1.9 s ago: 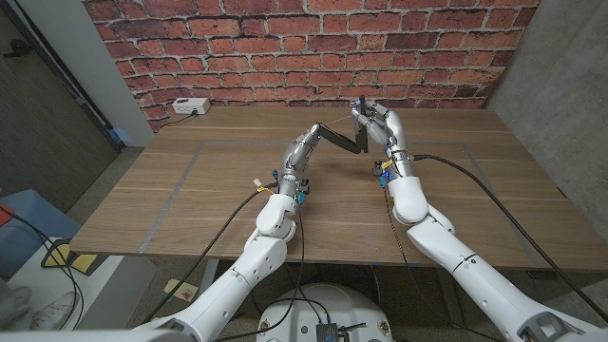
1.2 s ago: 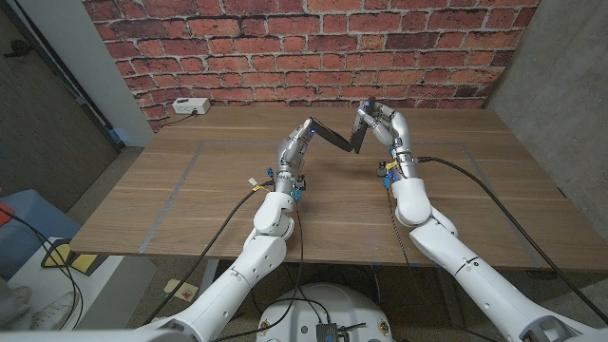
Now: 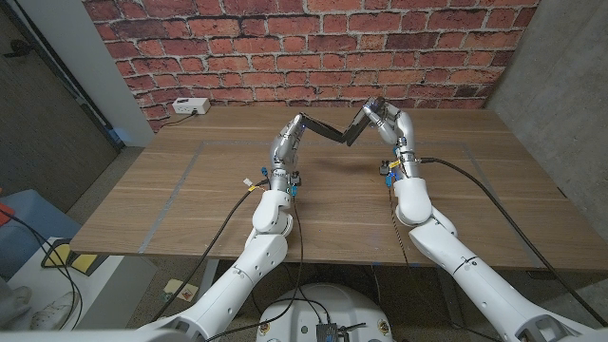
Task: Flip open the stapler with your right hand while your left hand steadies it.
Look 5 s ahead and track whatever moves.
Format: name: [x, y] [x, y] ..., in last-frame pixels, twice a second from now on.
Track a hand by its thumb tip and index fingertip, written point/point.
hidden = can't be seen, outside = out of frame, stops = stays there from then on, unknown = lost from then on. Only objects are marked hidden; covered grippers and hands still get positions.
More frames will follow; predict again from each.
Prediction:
black stapler: [345, 125] [346, 124] [346, 123] [347, 120] [347, 118] [347, 117] [348, 116] [348, 115] [351, 113] [356, 113] [359, 112]
left robot hand: [304, 123]/[300, 115] [302, 123]/[298, 115] [302, 122]/[298, 115] [304, 117]/[300, 109] [303, 116]/[299, 108] [302, 114]/[298, 106] [301, 113]/[297, 105] [301, 113]/[297, 105] [302, 112]/[295, 104] [305, 110]/[294, 102] [307, 108]/[293, 101]
right robot hand: [365, 107]/[373, 99] [367, 106]/[375, 98] [369, 105]/[377, 97] [371, 104]/[380, 95] [374, 102]/[382, 95] [376, 101]/[384, 94] [378, 100]/[386, 94] [380, 98]/[388, 93] [385, 98]/[393, 92] [391, 97]/[399, 91] [395, 97]/[404, 92]

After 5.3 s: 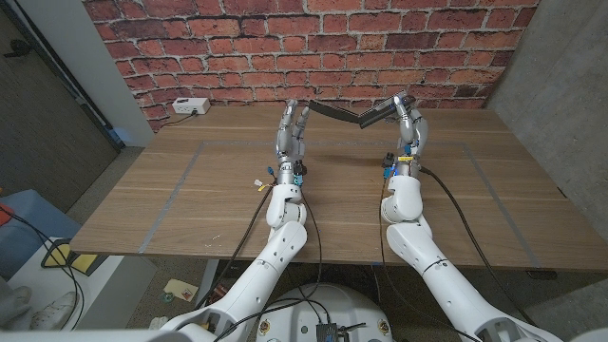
left robot hand: [308, 107]/[294, 101] [306, 105]/[290, 98] [303, 102]/[290, 93] [304, 101]/[296, 92] [304, 101]/[300, 92] [301, 99]/[304, 95] [297, 98]/[308, 97] [297, 98]/[312, 100] [300, 99]/[317, 104] stops
right robot hand: [396, 98]/[405, 92] [393, 97]/[402, 91] [392, 97]/[401, 91] [391, 98]/[399, 92] [390, 98]/[398, 92] [390, 97]/[397, 91] [389, 96]/[396, 90] [388, 94]/[395, 89] [388, 92]/[393, 87] [391, 91]/[396, 88] [394, 92]/[398, 89]

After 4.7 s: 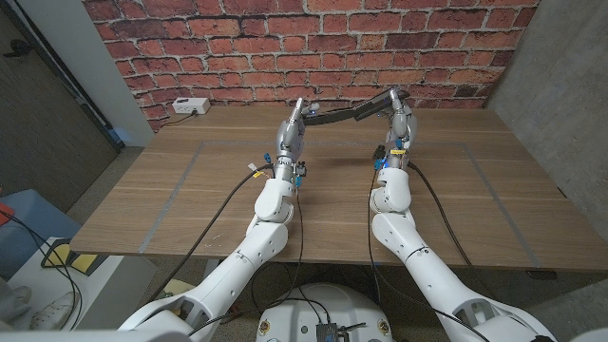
black stapler: [356, 110] [357, 109] [358, 109] [358, 109] [357, 110] [356, 111] [353, 112] [350, 113] [345, 114] stops
left robot hand: [300, 99]/[317, 105] [300, 100]/[317, 106] [306, 105]/[317, 106] [309, 108]/[316, 106] [309, 111]/[314, 107] [308, 113]/[312, 108] [306, 114]/[310, 109] [303, 115]/[307, 110] stops
right robot hand: [392, 91]/[397, 88] [395, 92]/[399, 89] [397, 92]/[400, 89] [396, 92]/[400, 89] [395, 92]/[399, 89] [394, 93]/[397, 90] [392, 94]/[395, 91] [388, 95]/[391, 91] [382, 96]/[386, 92] stops

